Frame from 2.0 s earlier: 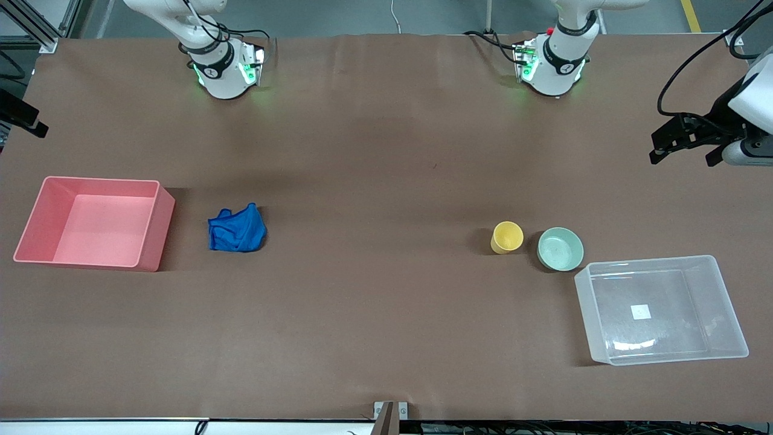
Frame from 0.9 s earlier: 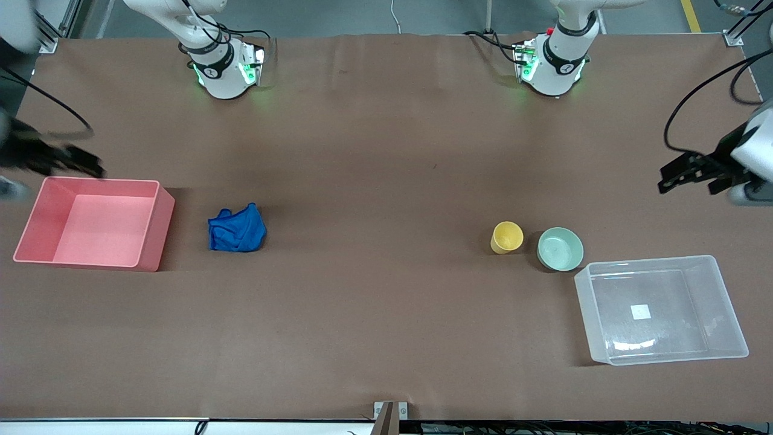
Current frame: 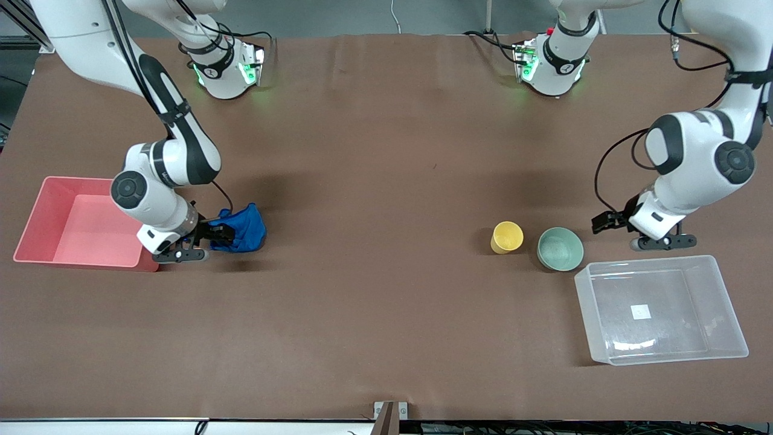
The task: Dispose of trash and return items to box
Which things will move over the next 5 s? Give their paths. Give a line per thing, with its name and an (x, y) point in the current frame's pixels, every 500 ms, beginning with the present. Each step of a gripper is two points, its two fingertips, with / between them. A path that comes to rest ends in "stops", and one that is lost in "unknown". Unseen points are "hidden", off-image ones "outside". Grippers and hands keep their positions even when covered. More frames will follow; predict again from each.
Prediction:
blue crumpled cloth: (237, 230) (239, 228) (231, 226) (216, 223) (166, 222) (115, 221) (121, 221) stops
mint green bowl: (560, 249) (560, 249) (558, 248) (561, 250) (597, 264) (633, 278) (639, 303) (630, 311) stops
robot's left gripper: (595, 232)/(626, 230) (563, 245)/(591, 242) (563, 248)/(576, 247) (570, 250)/(572, 250) (593, 253)/(594, 253) (655, 278)/(657, 278) (658, 310)/(660, 310) (649, 317)/(651, 317) (649, 323)/(666, 325) (653, 293)/(694, 299) (581, 230)/(619, 236)
robot's right gripper: (199, 242)/(230, 240) (213, 238)/(241, 236) (231, 237)/(237, 237) (199, 221)/(206, 221) (80, 208)/(89, 207) (71, 224)/(77, 223) (103, 227)/(115, 225) (66, 218)/(104, 217) (33, 164)/(78, 170) outside/(3, 135) outside/(19, 142)

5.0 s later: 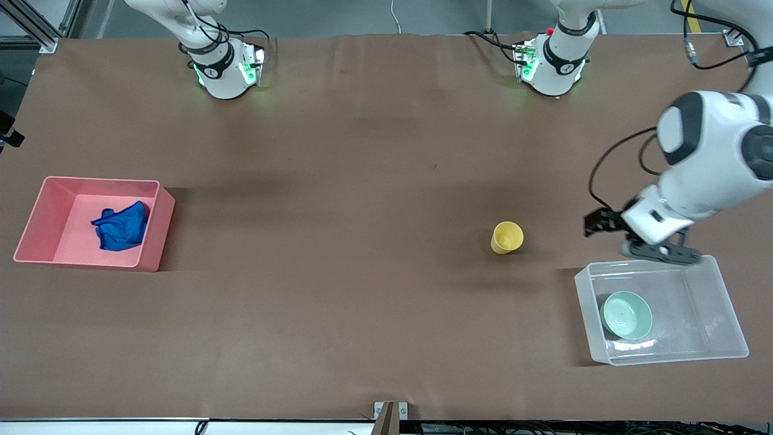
yellow cup: (507, 238) (507, 238) (507, 238) (508, 239) (530, 248) (623, 283) (645, 304) (639, 309) stops
robot's left gripper: (587, 233)/(625, 239) (526, 222)/(557, 226) (508, 234)/(532, 238) (517, 241)/(519, 242) (540, 251)/(541, 252) (636, 288)/(637, 288) (662, 310)/(664, 311) (653, 313)/(655, 314) (650, 315)/(674, 320) (654, 284)/(699, 292) (630, 235)/(677, 243)

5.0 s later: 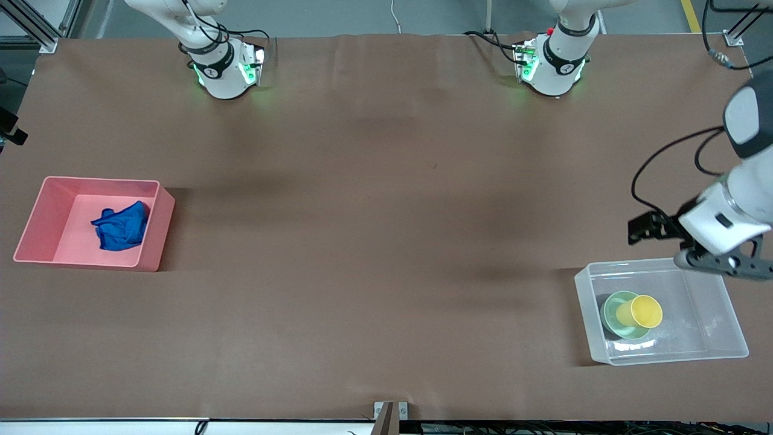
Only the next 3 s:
robot's left gripper: (631, 239)/(679, 247) (626, 194)/(676, 202) (645, 189)/(699, 197) (643, 177)/(698, 185) (639, 170)/(693, 179) (651, 168)/(706, 176) (646, 159)/(700, 165)

